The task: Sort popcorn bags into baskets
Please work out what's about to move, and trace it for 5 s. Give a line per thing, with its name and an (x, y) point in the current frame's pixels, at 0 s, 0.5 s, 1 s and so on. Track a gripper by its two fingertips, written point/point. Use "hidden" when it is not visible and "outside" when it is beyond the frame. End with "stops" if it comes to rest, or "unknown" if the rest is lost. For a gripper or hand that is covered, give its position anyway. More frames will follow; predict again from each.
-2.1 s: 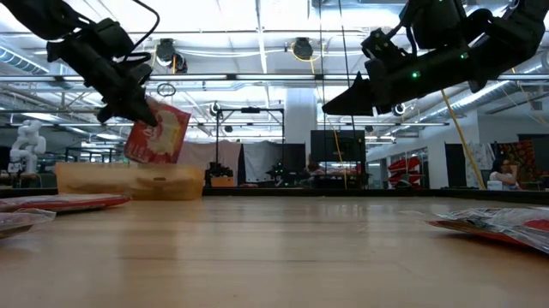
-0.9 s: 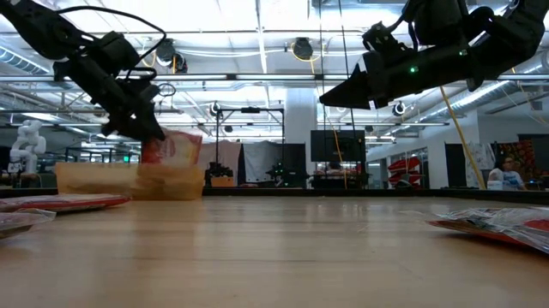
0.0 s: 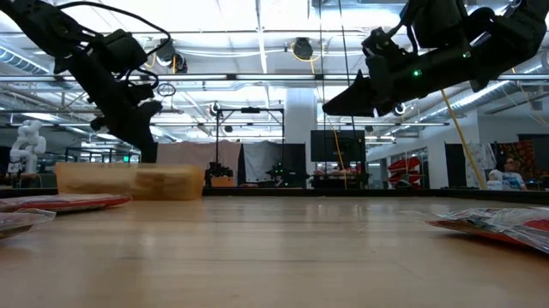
red popcorn bag: (515, 229) (515, 229) (515, 229) (515, 229) (515, 229) (515, 229) (517, 228) (456, 224) (443, 224) (428, 223) (353, 215)
robot's left gripper: (146, 149)/(155, 148) (133, 165)/(138, 167) (145, 173)/(149, 174) (152, 149)/(156, 149) (181, 111)/(182, 109) (199, 78)/(196, 75) (216, 89)/(213, 86) (223, 81)/(221, 79) (224, 100)/(214, 97) (240, 128)/(230, 132) (246, 134)/(224, 151)
robot's right gripper: (323, 109)/(326, 111) (325, 112)/(328, 115) (325, 115)/(328, 116) (351, 131)/(351, 140) (446, 120)/(431, 141) (443, 180)/(410, 194) (454, 250)/(421, 237) (353, 176)/(353, 176) (364, 112)/(363, 113) (520, 152)/(504, 158) (409, 229)/(396, 223)

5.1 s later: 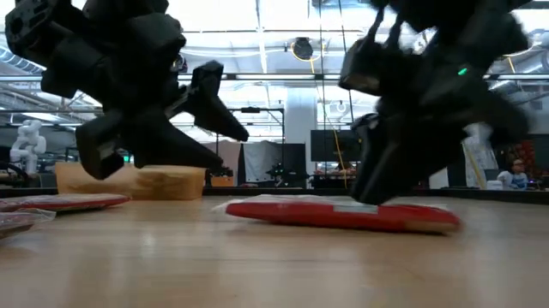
red popcorn bag: (338, 214) (308, 206) (302, 205) (293, 175) (293, 161) (292, 147) (296, 128) (319, 90) (326, 35) (314, 6) (297, 2)
robot's left gripper: (245, 136)/(220, 160) (231, 172)/(209, 196) (236, 197)/(224, 209) (237, 149)/(236, 149) (246, 110)/(246, 110) (252, 99)/(252, 99) (253, 96)/(254, 95) (240, 87)/(244, 81) (242, 83)/(245, 72) (258, 25)/(258, 8) (259, 12)/outside
robot's right gripper: (381, 221)/(371, 214) (337, 206)/(327, 196) (318, 196)/(309, 189) (316, 79)/(314, 78) (302, 90)/(306, 92) (279, 149)/(297, 137) (282, 135)/(283, 135) (304, 93)/(305, 92) (315, 32)/(316, 32) outside outside

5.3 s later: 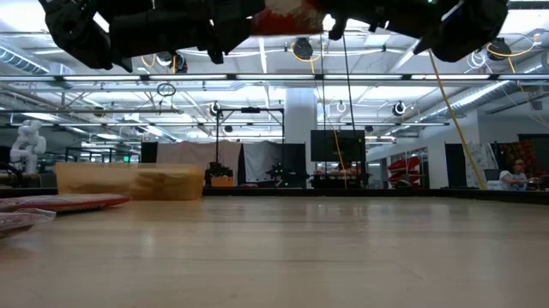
red popcorn bag: (287, 0) (267, 39) (246, 78) (235, 99) (239, 86) (244, 74) hidden hidden hidden (208, 0) (159, 54)
robot's left gripper: (264, 21)/(262, 4) (252, 29)/(252, 28) (200, 104)/(200, 103) (194, 109)/(194, 109) (204, 99)/(203, 99) (176, 84)/(181, 76) (190, 32)/(187, 10) outside outside outside (144, 69)/(145, 68)
robot's right gripper: outside outside (308, 51)/(320, 61) (261, 65)/(273, 72) (253, 76)/(253, 77) (265, 44)/(266, 44) outside outside outside outside (207, 66)/(217, 75)

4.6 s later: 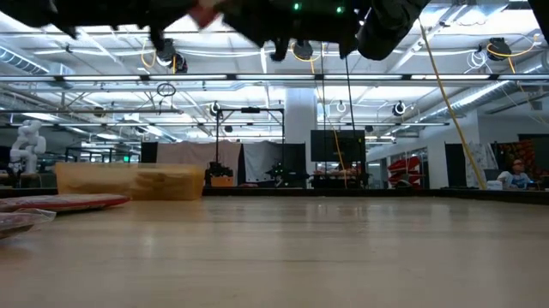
red popcorn bag: (208, 0) (147, 68) (135, 78) (136, 74) (139, 68) (148, 50) (177, 37) (186, 29) (190, 27) (185, 54) (153, 111)
robot's left gripper: (199, 2)/(199, 0) (132, 80)/(133, 79) (102, 106)/(103, 106) (120, 97)/(121, 96) (119, 82)/(118, 81) (130, 67)/(129, 65) (137, 63)/(137, 49) (157, 53)/(153, 37) (162, 52)/(161, 44) (159, 46)/(159, 46) (131, 100)/(131, 100)
robot's right gripper: (213, 3)/(220, 14) (207, 70)/(218, 79) (210, 81)/(220, 89) (209, 77)/(220, 88) (169, 54)/(183, 73) (163, 55)/(167, 63) (189, 46)/(190, 47) (200, 29)/(200, 30) (197, 35)/(198, 35) (205, 54)/(208, 59) (259, 85)/(263, 90)

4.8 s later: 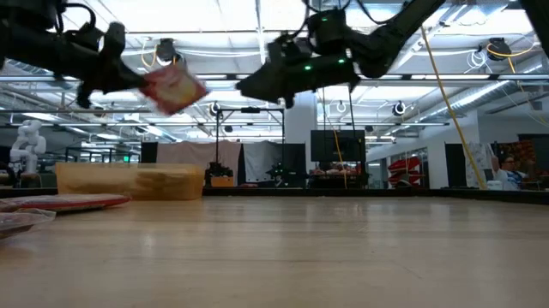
red popcorn bag: (172, 88) (129, 139) (110, 164) (105, 181) stops
red popcorn bag: (60, 203) (60, 203) (60, 203) (60, 203) (60, 203) (60, 203) (67, 203) (94, 204) (122, 204) (147, 204) (172, 204)
robot's left gripper: (150, 82)/(150, 82) (106, 129)/(106, 129) (90, 144)/(98, 143) (95, 136)/(110, 134) (153, 109)/(160, 100) (106, 147)/(108, 136) (53, 205)/(51, 202) (117, 175)/(118, 169) (76, 210)/(75, 209) (116, 204)/(116, 202) (144, 212)/(146, 211)
robot's right gripper: (233, 87)/(238, 93) (285, 69)/(289, 75) (291, 69)/(296, 75) (290, 65)/(295, 73) (242, 79)/(250, 90) (197, 116)/(207, 125) (201, 128)/(210, 137) (212, 141)/(223, 148) (212, 170)/(231, 187) (223, 189)/(245, 208) (225, 186)/(246, 210)

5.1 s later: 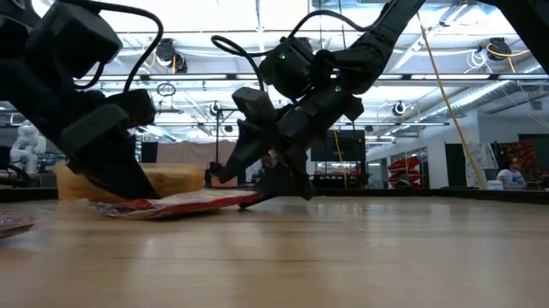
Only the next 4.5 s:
red popcorn bag: (177, 204) (198, 171) (216, 142) (218, 126) (205, 99) (195, 72) (201, 44) (205, 28) (210, 15) (217, 3)
robot's left gripper: (150, 211)/(152, 209) (166, 165)/(166, 156) (179, 97)/(174, 75) (208, 108)/(206, 87) (218, 102)/(217, 100) (194, 61)/(193, 59) (203, 18)/(203, 17) (204, 19)/(204, 17) (198, 29)/(193, 13) (188, 31)/(184, 12)
robot's right gripper: (226, 187)/(245, 209) (230, 173)/(231, 176) (263, 110)/(263, 110) (262, 101)/(262, 101) (250, 90)/(250, 91) (261, 57)/(268, 65) (227, 41)/(236, 56) (222, 30)/(226, 38) (226, 15)/(226, 16) outside

